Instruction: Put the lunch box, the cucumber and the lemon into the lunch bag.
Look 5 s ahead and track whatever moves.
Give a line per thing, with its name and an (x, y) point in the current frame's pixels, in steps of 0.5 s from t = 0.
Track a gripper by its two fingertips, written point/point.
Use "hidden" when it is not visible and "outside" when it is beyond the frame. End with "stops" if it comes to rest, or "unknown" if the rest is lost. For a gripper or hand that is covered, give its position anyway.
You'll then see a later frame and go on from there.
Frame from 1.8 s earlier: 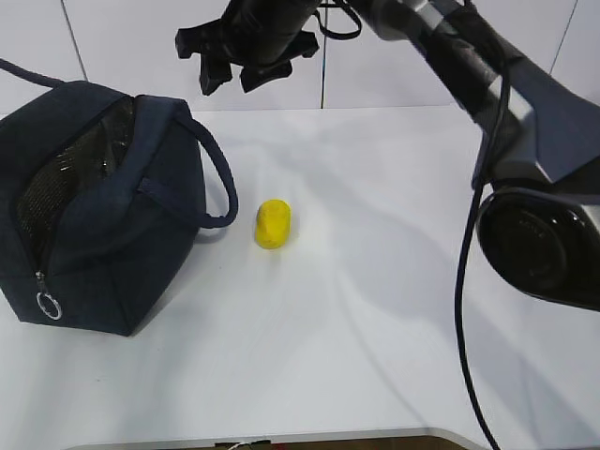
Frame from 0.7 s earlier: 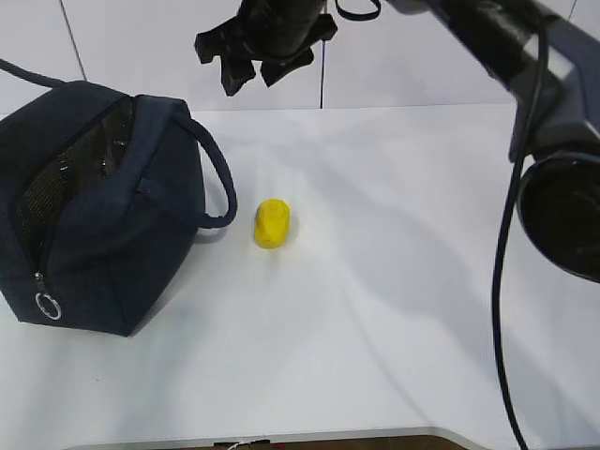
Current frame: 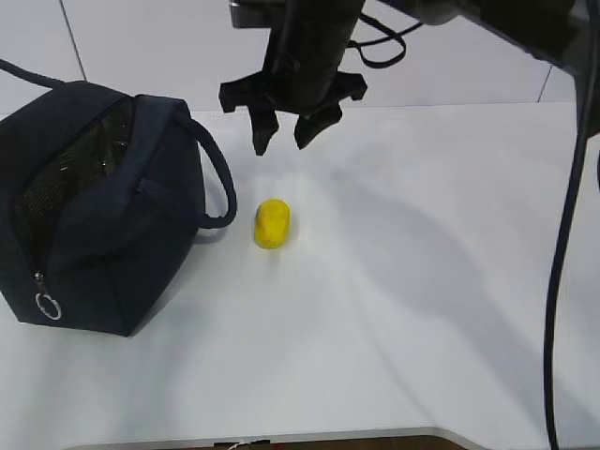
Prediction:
robot's right gripper: (256, 153)/(293, 146) (265, 172)/(314, 165) (256, 201)/(309, 200) (249, 213)/(302, 213) (248, 220)/(298, 220) (246, 225)/(294, 225) (246, 226)/(293, 226) (250, 227)/(290, 227) (250, 228)/(285, 228) (253, 228)/(282, 228) (257, 224)/(286, 224)

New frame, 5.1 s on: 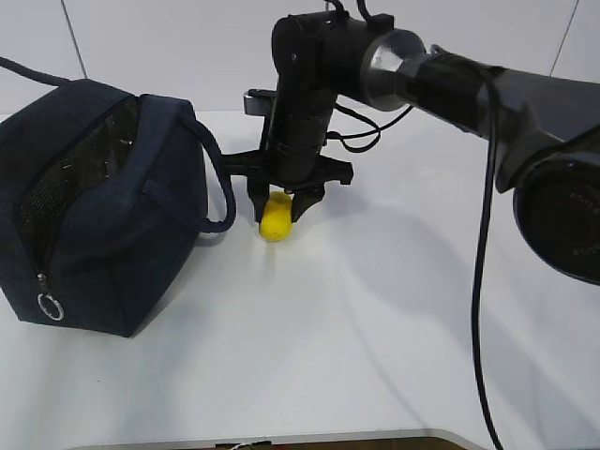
yellow lemon: (277, 216) (267, 190) (246, 122) (198, 109) (137, 138) (113, 168) (127, 192) (122, 204) hidden hidden hidden
navy lunch bag: (99, 206) (99, 206) (99, 206) (100, 208) (107, 205) (111, 201) (113, 200) (112, 200) (108, 202) stops
robot's left gripper: outside outside outside outside (20, 161)/(21, 160) (35, 151)/(36, 150) (37, 150)/(38, 149) (37, 150)/(38, 149) (35, 162)/(36, 161) stops
robot's right gripper: (257, 220)/(286, 220) (247, 194)/(276, 194) (227, 125)/(258, 127) (176, 108)/(210, 117) (108, 99)/(146, 115) (101, 166)/(139, 170) (109, 186)/(148, 188) (98, 185)/(142, 188) (75, 101)/(124, 107) (123, 84)/(168, 82) (138, 86)/(181, 80)

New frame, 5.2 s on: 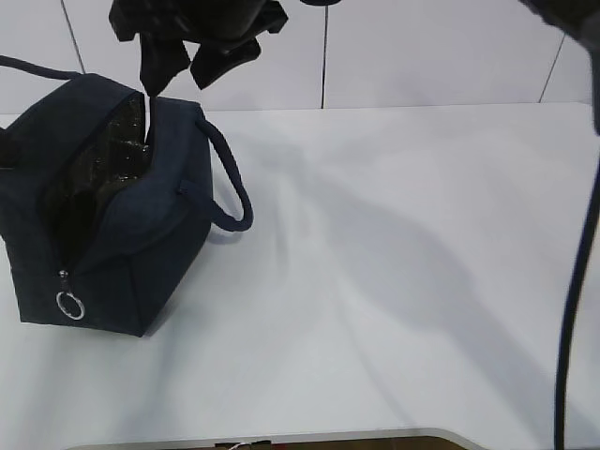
yellow lemon: hidden hidden hidden hidden (143, 202) (186, 202) (266, 175) hidden hidden hidden hidden
navy lunch bag: (105, 203) (105, 203) (105, 203) (106, 205) (106, 206) (151, 208) (242, 186) (289, 187) (281, 200) (277, 203) (276, 203)
green lunch box: hidden hidden hidden hidden (127, 223) (166, 225) (255, 199) (299, 190) (292, 207) (286, 212) (283, 214)
robot's left gripper: (33, 164)/(34, 163) (33, 163)/(34, 163) (33, 164)/(34, 163) (32, 162)/(33, 161) (31, 161)/(32, 160) (107, 168)/(108, 167) (211, 152)/(212, 152) (256, 170)/(257, 170) (256, 177)/(257, 177) (253, 173)/(255, 173) (254, 179)/(256, 179)
robot's right gripper: (151, 93)/(194, 86) (199, 141)/(243, 131) (159, 141)/(206, 141) (154, 168)/(197, 173) (171, 173)/(180, 174) (237, 166)/(238, 166) (304, 120)/(305, 120) (337, 99)/(338, 98) (325, 145)/(326, 144) (314, 160)/(315, 160) (308, 158)/(309, 157)

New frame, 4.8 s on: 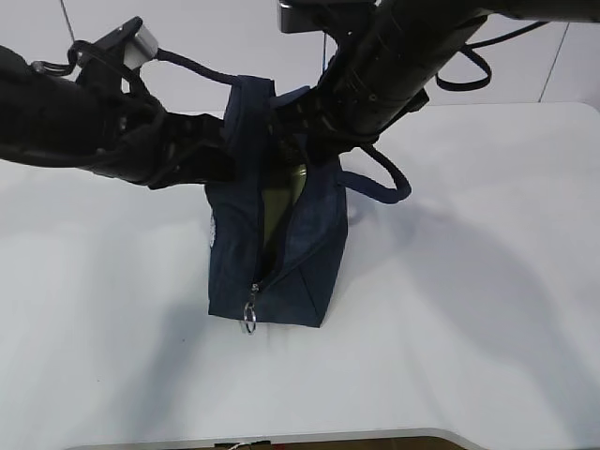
robot's right gripper: (308, 159)/(309, 159) (295, 141)/(318, 134) (305, 78)/(343, 67) (336, 168)/(372, 151) (311, 313)/(334, 278) (305, 415)/(312, 356) (280, 362)/(291, 312) (268, 372)/(276, 325) (251, 357)/(259, 314) (272, 347)/(281, 306) (241, 348)/(250, 308)

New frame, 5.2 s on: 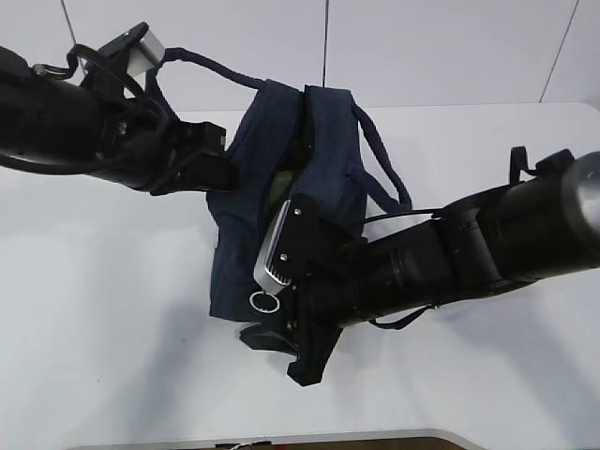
robot's right gripper: (237, 349)/(248, 310) (228, 345)/(239, 307) (228, 342)/(238, 306) (233, 327)/(237, 314) (242, 317)/(243, 317) (242, 317)/(243, 317) (254, 326)/(254, 326) (260, 328)/(260, 327) (271, 327)/(272, 326) (272, 314)/(272, 313) (273, 302)/(273, 301)

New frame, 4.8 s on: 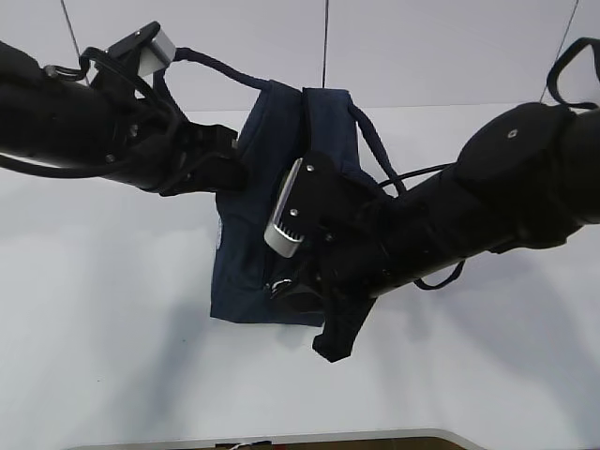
robot's left gripper: (255, 183)/(256, 183) (255, 182)/(256, 182) (254, 181)/(255, 181) (253, 180)/(254, 180) (253, 180)/(254, 180) (254, 180)/(255, 180) (241, 182)/(273, 179) (225, 155)/(257, 161) (184, 208)/(217, 218) (207, 216)/(239, 225) (225, 231)/(253, 239)
robot's right gripper: (272, 313)/(272, 312) (274, 300)/(274, 299) (268, 280)/(269, 279) (277, 269)/(277, 268) (272, 246)/(272, 246) (291, 236)/(291, 235) (291, 245)/(291, 244) (291, 244)/(291, 244) (290, 242)/(290, 241) (284, 225)/(284, 225) (282, 232)/(283, 232)

